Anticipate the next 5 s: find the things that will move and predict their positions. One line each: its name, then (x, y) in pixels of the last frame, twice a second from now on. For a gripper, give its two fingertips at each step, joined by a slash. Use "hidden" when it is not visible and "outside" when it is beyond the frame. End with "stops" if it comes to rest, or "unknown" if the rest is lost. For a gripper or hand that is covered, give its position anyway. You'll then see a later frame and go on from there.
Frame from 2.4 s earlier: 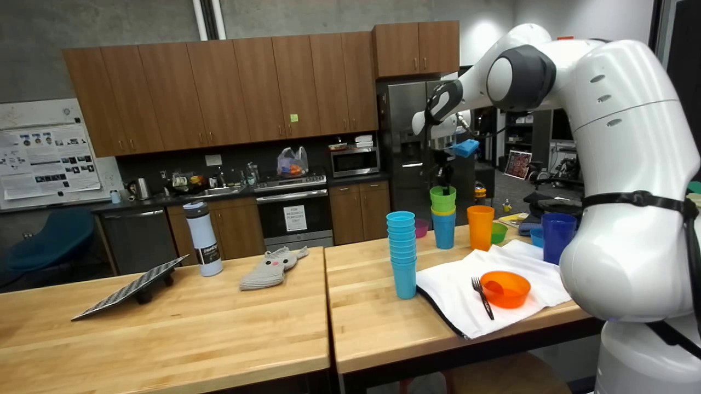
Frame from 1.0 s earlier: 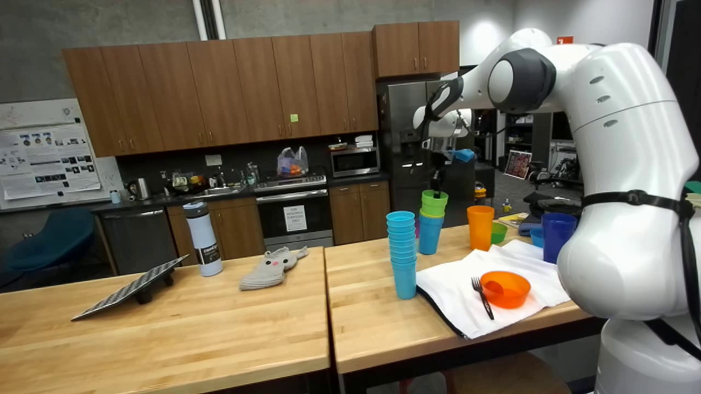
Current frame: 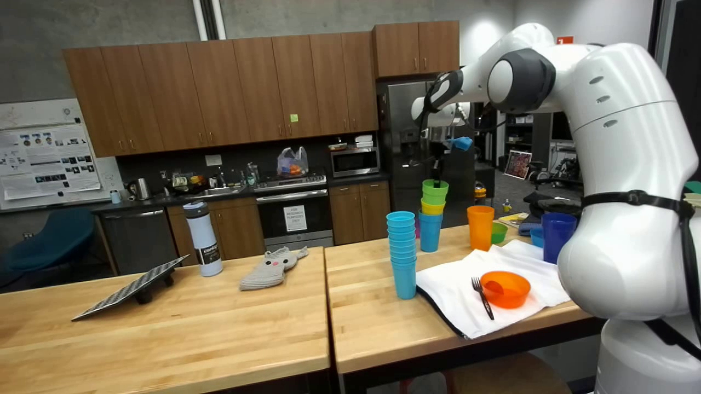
green plastic cup: (435, 196) (436, 189) (434, 183) (432, 177) (432, 165) (441, 157) (466, 160) (491, 162) (485, 170) (477, 174) (469, 173)
yellow plastic cup: (432, 216) (433, 209) (432, 203) (430, 197) (429, 185) (438, 179) (464, 182) (490, 186) (483, 194) (476, 198) (467, 197)
gripper: (438, 189)/(437, 189) (439, 181)/(438, 182) (438, 176)/(437, 176) (435, 169)/(435, 170) (433, 156)/(433, 157) (438, 148)/(438, 148) (463, 146)/(463, 147) (499, 154)/(499, 155) (495, 164)/(494, 165) (480, 167)/(479, 167) (476, 166)/(475, 166)

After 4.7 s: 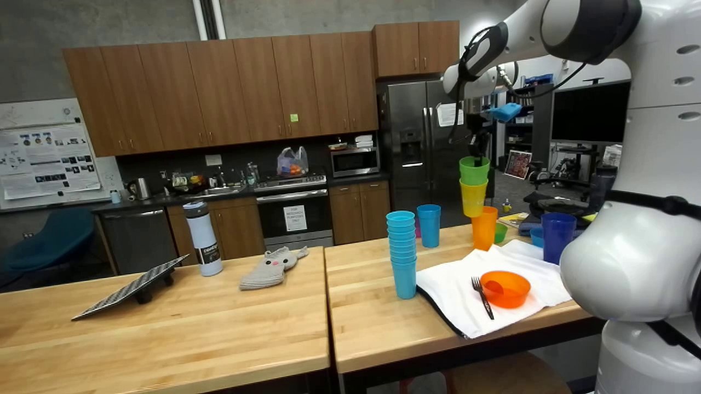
green plastic cup: (474, 174) (465, 174) (439, 183) (437, 205) (435, 208) (434, 210) (434, 205) (431, 204) (424, 212) (416, 215) (414, 216)
yellow plastic cup: (473, 198) (463, 198) (437, 207) (436, 228) (435, 232) (434, 235) (434, 229) (431, 227) (424, 235) (418, 238) (415, 238)
gripper: (479, 167)/(479, 167) (469, 166)/(469, 167) (442, 176)/(442, 176) (440, 199)/(440, 199) (437, 201)/(437, 201) (435, 202)/(435, 202) (434, 198)/(434, 198) (432, 197)/(432, 197) (425, 205)/(425, 205) (416, 208)/(416, 208) (416, 208)/(416, 208)

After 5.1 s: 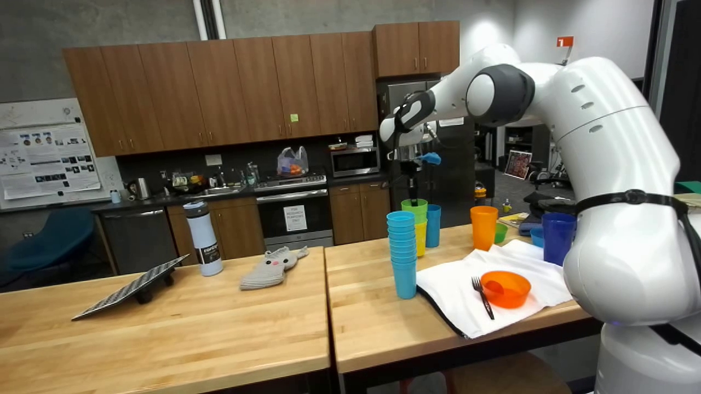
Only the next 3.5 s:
gripper: (416, 208)/(416, 208) (416, 206)/(416, 209) (415, 205)/(415, 208) (403, 189)/(399, 195) stops

